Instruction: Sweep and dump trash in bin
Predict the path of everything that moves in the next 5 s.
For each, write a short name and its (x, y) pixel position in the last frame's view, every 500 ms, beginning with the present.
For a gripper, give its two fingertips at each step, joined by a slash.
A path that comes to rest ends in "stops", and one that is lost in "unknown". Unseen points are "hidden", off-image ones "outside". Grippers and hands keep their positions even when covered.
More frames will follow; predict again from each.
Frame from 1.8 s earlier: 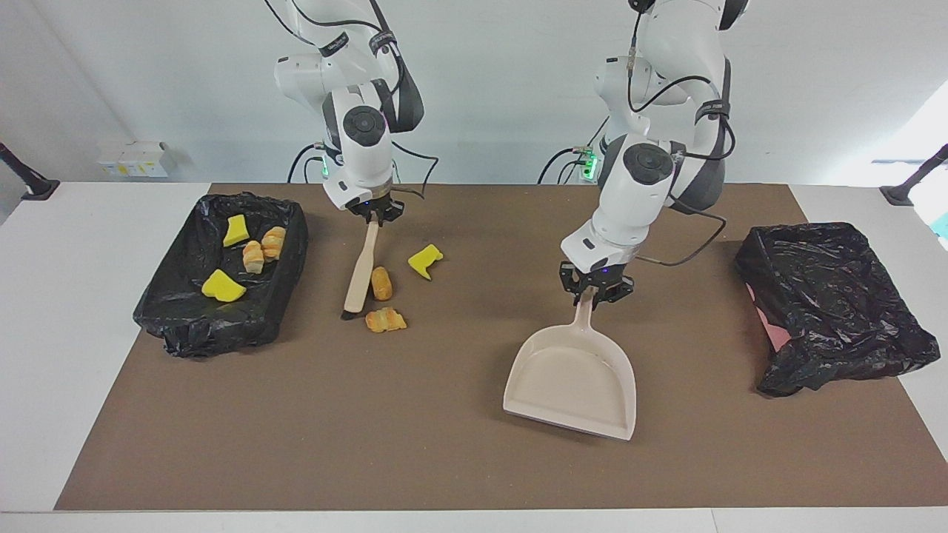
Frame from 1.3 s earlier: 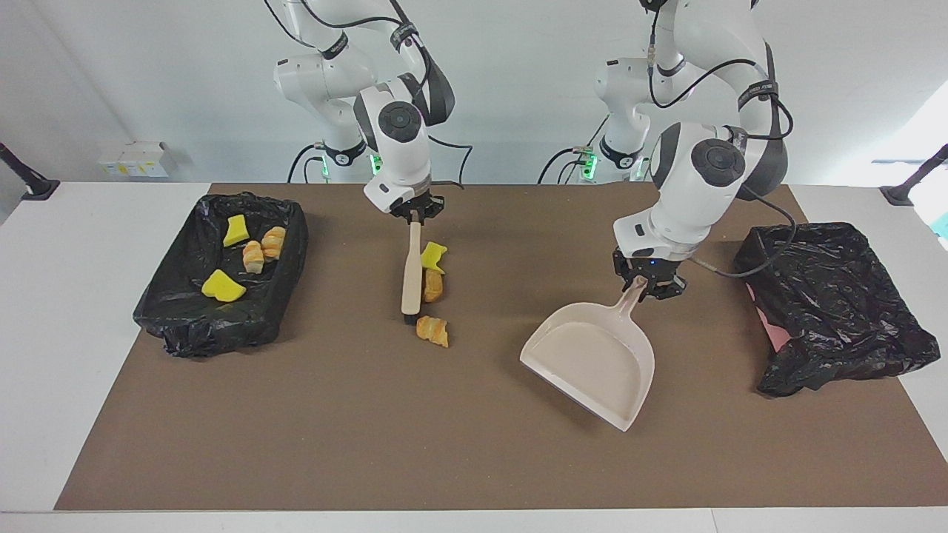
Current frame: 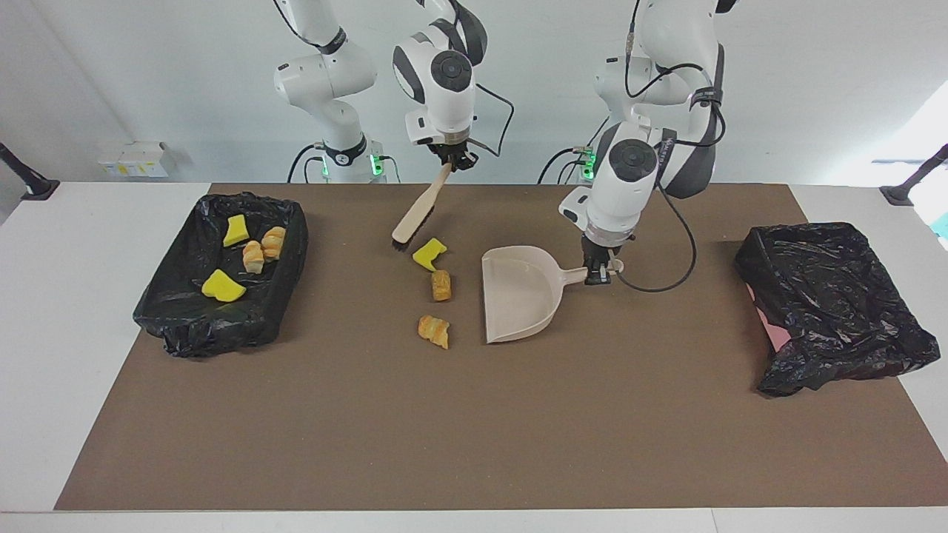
beige hand brush: (419, 212) (437, 225) (459, 235) (456, 251) (423, 279) (421, 292) (458, 285) (475, 271) (466, 254) (477, 228) (504, 224)
beige dustpan: (523, 290) (502, 286) (501, 286) (500, 289) (500, 294) (501, 296) (501, 295) (511, 299) (535, 305) (583, 305) (663, 296)
yellow sponge piece: (430, 253) (445, 258) (474, 269) (487, 280) (485, 287) (488, 288) (501, 283) (523, 282) (545, 287) (589, 285) (667, 277)
brown bread roll: (441, 284) (441, 286) (445, 293) (450, 300) (452, 303) (457, 300) (479, 288) (503, 285) (522, 290) (566, 289) (642, 279)
croissant piece: (432, 330) (432, 330) (432, 330) (432, 330) (434, 331) (450, 328) (488, 317) (522, 312) (542, 318) (590, 320) (669, 312)
robot's left gripper: (588, 272)/(591, 284) (561, 264)/(563, 275) (560, 267)/(562, 277) (559, 268)/(563, 278) (559, 267)/(564, 277) (557, 260)/(564, 270) (557, 259)/(564, 269) (568, 268)/(574, 279) (596, 274)/(603, 286) (645, 270)/(653, 282) (736, 264)/(746, 277)
robot's right gripper: (446, 164)/(454, 169) (451, 179)/(460, 182) (464, 191)/(474, 192) (461, 197)/(471, 198) (413, 230)/(424, 229) (401, 243)/(412, 242) (438, 237)/(448, 235) (445, 226)/(456, 224) (441, 206)/(452, 205) (463, 178)/(473, 177) (496, 176)/(506, 176)

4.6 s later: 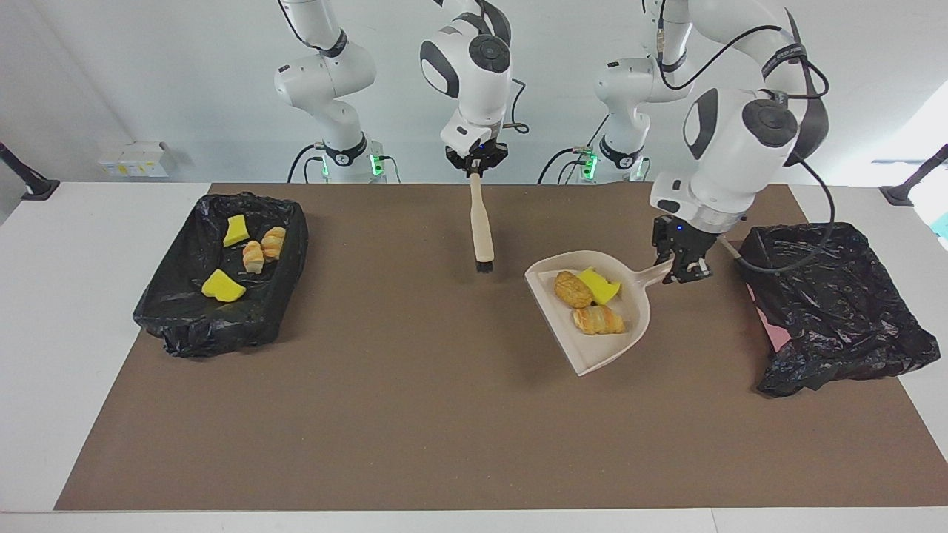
beige hand brush: (480, 224) (508, 224) (517, 227) (516, 211) (508, 199) stops
beige dustpan: (591, 305) (676, 294) (766, 276) (822, 274) (863, 267) (898, 267) (916, 249) (908, 245) (906, 241) (904, 228) (850, 250)
yellow sponge piece: (597, 284) (679, 276) (766, 260) (823, 259) (856, 255) (875, 262) (888, 251) (872, 251) (858, 256) (850, 277) (846, 280)
brown bread roll: (573, 289) (654, 278) (742, 263) (797, 263) (817, 265) (807, 285) stops
croissant piece: (598, 320) (682, 310) (773, 293) (831, 291) (853, 290) (847, 309) (828, 326) stops
robot's left gripper: (657, 269)/(666, 282) (750, 263)/(759, 276) (837, 247)/(847, 259) (901, 242)/(914, 254) outside outside outside outside outside outside (912, 173)/(929, 183)
robot's right gripper: (468, 176)/(479, 175) (499, 178)/(509, 178) (507, 183)/(517, 183) (512, 169)/(521, 170) (497, 157)/(506, 157) (494, 159)/(503, 159) (489, 166)/(508, 167) (467, 173)/(502, 174) (425, 167)/(465, 170) (370, 162)/(416, 166) (352, 172)/(401, 177)

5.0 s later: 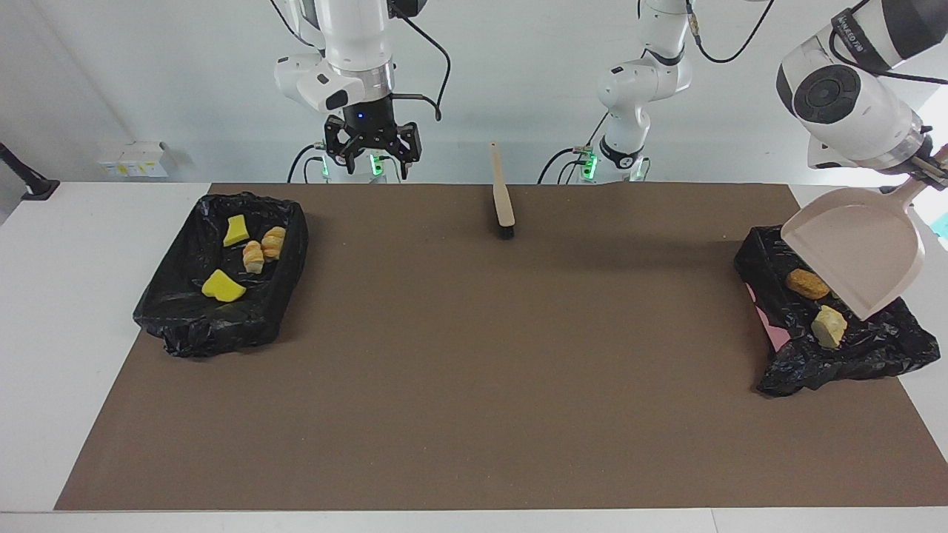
beige dustpan: (858, 247) (778, 273) (733, 291) (684, 302) (606, 313) (558, 331) (537, 340) (529, 343) stops
robot's left gripper: (923, 170)/(940, 180) (810, 198)/(828, 205) (741, 213)/(759, 216) (670, 225)/(687, 226) (588, 242)/(603, 243) (518, 274)/(532, 274) (512, 280)/(533, 279) (533, 286)/(574, 282) (604, 283)/(650, 283) (663, 262)/(714, 269) (685, 242)/(737, 246)
robot's right gripper: (354, 172)/(402, 177) (348, 173)/(397, 178) (309, 177)/(361, 183) (237, 173)/(291, 178) (227, 171)/(279, 178) stops

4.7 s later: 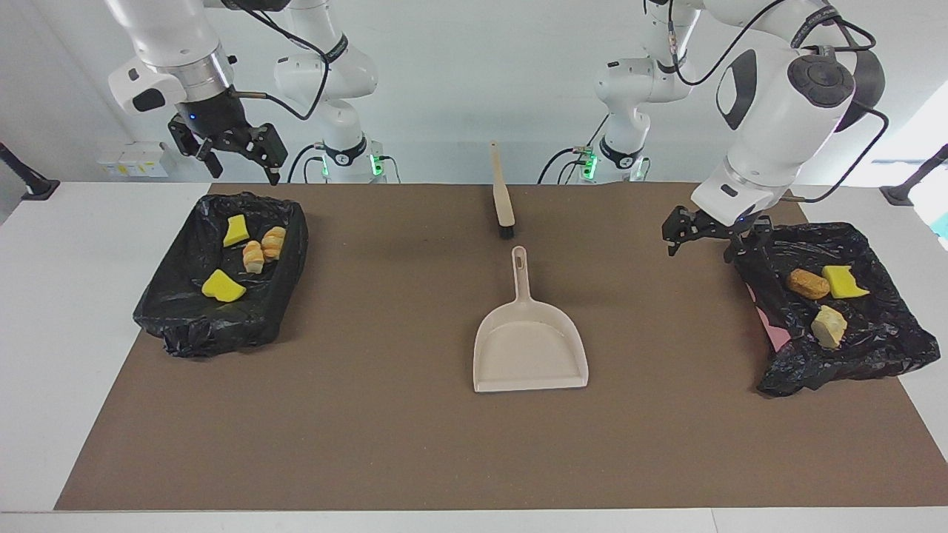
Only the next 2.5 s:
robot's left gripper: (674, 252)/(726, 258) (691, 238)/(742, 239) (698, 230)/(748, 231) (701, 225)/(751, 225) (716, 206)/(769, 206) (720, 202)/(773, 202)

